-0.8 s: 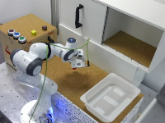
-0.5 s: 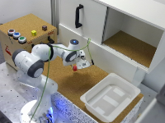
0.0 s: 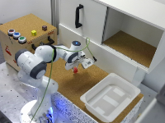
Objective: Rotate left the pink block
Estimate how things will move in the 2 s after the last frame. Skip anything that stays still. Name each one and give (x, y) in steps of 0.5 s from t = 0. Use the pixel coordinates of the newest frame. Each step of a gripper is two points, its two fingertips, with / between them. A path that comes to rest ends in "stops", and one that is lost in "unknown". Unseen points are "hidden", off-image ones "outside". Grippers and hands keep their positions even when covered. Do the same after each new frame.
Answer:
gripper: (77, 67)/(74, 68) (77, 67)/(75, 69) (79, 67)/(76, 69) (81, 64)/(74, 68) (81, 66)/(72, 66)

